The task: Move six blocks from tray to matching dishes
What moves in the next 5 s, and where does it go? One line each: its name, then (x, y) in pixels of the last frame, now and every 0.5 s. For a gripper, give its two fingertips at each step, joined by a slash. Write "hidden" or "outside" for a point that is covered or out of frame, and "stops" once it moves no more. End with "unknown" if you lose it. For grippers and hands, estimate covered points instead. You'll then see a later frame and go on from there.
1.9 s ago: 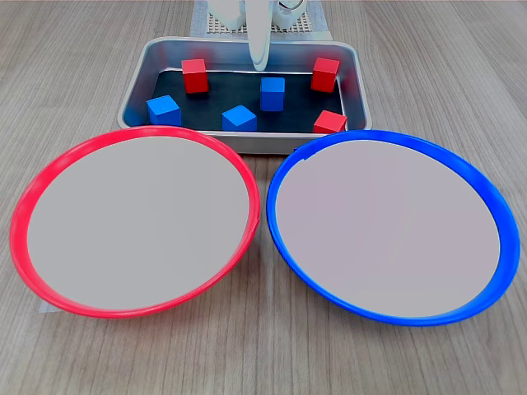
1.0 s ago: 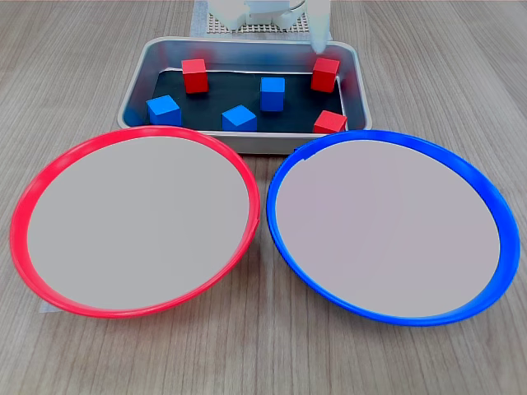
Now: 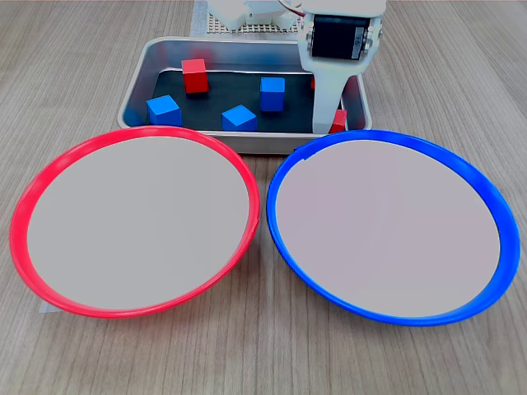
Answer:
red cube: (331, 125) (191, 72) (129, 262) stops
blue cube: (164, 114) (164, 114) (164, 114) (163, 112) (163, 110) (241, 93) (387, 188) (385, 235) (384, 253) stops
blue cube: (240, 123) (240, 123) (240, 123) (240, 123) (240, 123) (240, 123) (240, 123) (240, 123) (240, 123) (233, 111) (258, 127)
white robot gripper: (321, 137)/(324, 115) (164, 83)/(197, 53) (177, 97)/(175, 70) (176, 107)/(167, 81) (175, 117)/(159, 93) (250, 95)/(229, 70) (369, 163)/(344, 142) (257, 117)/(235, 94) (235, 113)/(206, 88) (244, 120)/(217, 93) (250, 109)/(222, 83)

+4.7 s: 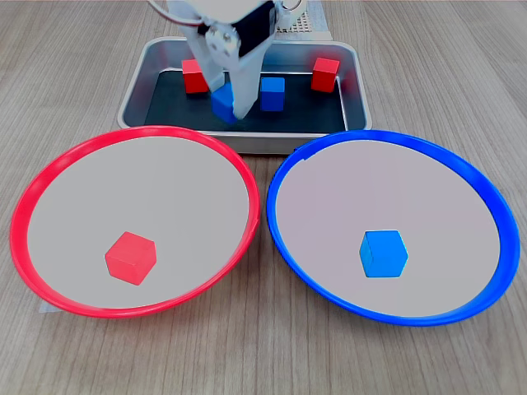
blue cube: (384, 253) (384, 257) (385, 261) stops
blue cube: (229, 103) (278, 143) (327, 183) (375, 223) (375, 223) (375, 223) (375, 223) (380, 221) stops
blue cube: (273, 94) (273, 94) (273, 94) (273, 94) (273, 94) (290, 51) (378, 234) (352, 232) (347, 232) stops
red cube: (324, 75) (324, 75) (324, 75) (324, 75) (324, 75) (324, 75) (324, 75) (324, 75) (324, 75) (324, 75) (302, 87)
white robot gripper: (240, 118)/(217, 91) (256, 103)/(226, 77) (273, 89)/(236, 64) (289, 75)/(245, 51) (290, 94)/(245, 80) (306, 53)/(276, 32) (409, 212)/(366, 190) (314, 83)/(300, 71) (303, 67)/(299, 54) (313, 79)/(313, 61) (296, 99)/(303, 78)

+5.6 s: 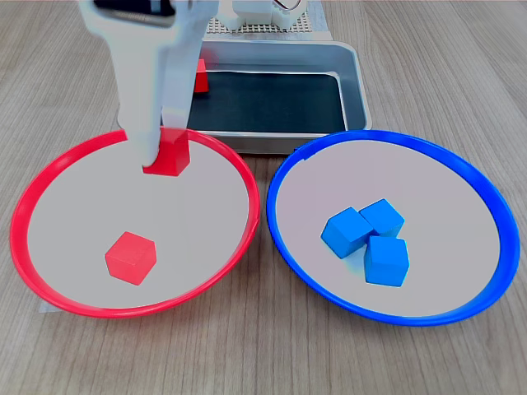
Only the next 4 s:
red cube: (131, 258) (120, 253) (120, 253) (120, 253) (120, 253) (120, 250) stops
red cube: (166, 151) (163, 230) stops
red cube: (195, 76) (195, 76) (195, 77) (194, 79) (187, 147) (168, 252) (148, 263) stops
white robot gripper: (147, 165)/(173, 140) (147, 71)/(155, 43) (176, 79)/(176, 56) (197, 86)/(192, 66) (183, 129)/(183, 104) (188, 134)/(191, 111) (221, 54)/(221, 44) (237, 63)/(235, 56) (247, 69)/(244, 63)

